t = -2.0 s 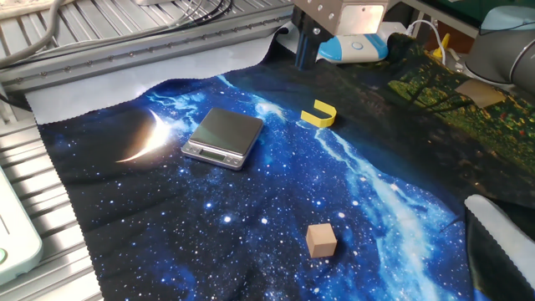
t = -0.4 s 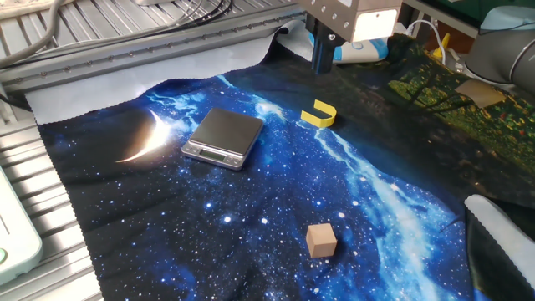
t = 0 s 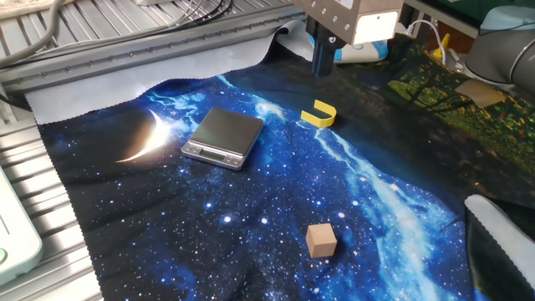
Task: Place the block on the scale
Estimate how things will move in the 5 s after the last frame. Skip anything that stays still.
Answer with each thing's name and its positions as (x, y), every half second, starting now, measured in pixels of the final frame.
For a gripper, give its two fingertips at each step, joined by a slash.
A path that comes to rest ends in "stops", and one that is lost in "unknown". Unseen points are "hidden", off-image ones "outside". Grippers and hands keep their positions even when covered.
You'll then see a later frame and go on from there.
robot gripper: (318, 74)/(323, 76) (320, 76)/(326, 78) (326, 77)/(332, 80) (312, 71)/(318, 74) (305, 70)/(310, 72) (306, 70)/(311, 73) (305, 72)/(310, 74) (301, 75)/(306, 78) (274, 115)/(279, 120) (249, 226)/(254, 232) (269, 277)/(274, 285)

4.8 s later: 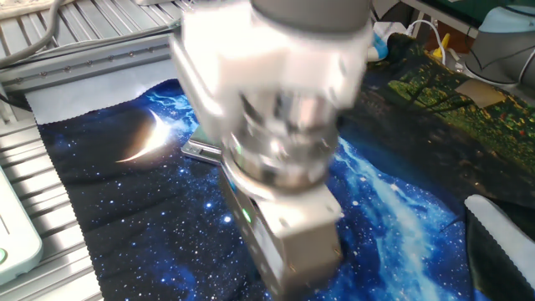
robot gripper: (262, 272)/(267, 280) (278, 284)/(283, 293) (279, 266)/(284, 273) (280, 251)/(285, 258) (285, 237)/(290, 243) (292, 235)/(297, 242) (300, 230)/(305, 237) (311, 219)/(316, 226) (316, 221)/(324, 232) (316, 223)/(329, 242) (309, 214)/(330, 247)

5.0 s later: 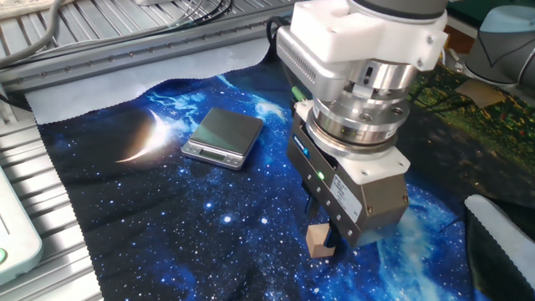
robot gripper: (309, 214)/(330, 247) (306, 219)/(325, 252) (303, 224)/(320, 255) (302, 222)/(318, 253) (301, 225)/(317, 255) (304, 228)/(320, 258) (315, 230)/(330, 259) (322, 230)/(336, 257) (323, 230)/(337, 256) (322, 228)/(335, 253) (320, 226)/(332, 250)

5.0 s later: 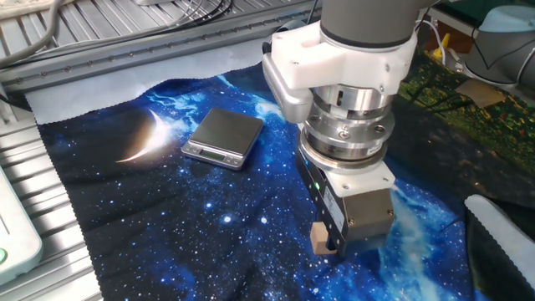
wooden block: (324, 238) (323, 236) (319, 236) (316, 235) (320, 230) (327, 218) (326, 195) (291, 157) (270, 135) (261, 126) (251, 118)
robot gripper: (320, 226)/(332, 250) (319, 223)/(330, 247) (316, 223)/(326, 248) (314, 222)/(324, 247) (317, 217)/(330, 242) (322, 204)/(337, 230) (322, 181)/(337, 206) (287, 144)/(301, 165) (265, 123)/(280, 141) (256, 115)/(271, 132) (246, 106)/(261, 122)

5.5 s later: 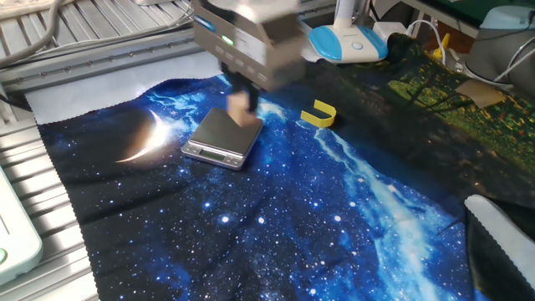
wooden block: (242, 110) (230, 113) (218, 116) (213, 119) (218, 123) (220, 125) stops
robot gripper: (237, 98)/(252, 112) (225, 102)/(239, 116) (213, 106)/(227, 119) (207, 109)/(221, 122) (212, 113)/(225, 126) (214, 115)/(227, 128) stops

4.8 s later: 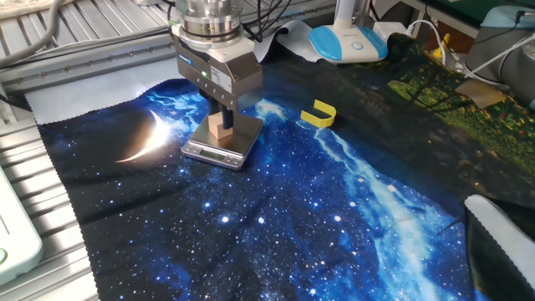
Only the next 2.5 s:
robot gripper: (215, 116)/(228, 129) (216, 116)/(231, 129) (216, 115)/(236, 130) (213, 109)/(241, 126) (197, 85)/(229, 106) (187, 70)/(222, 94)

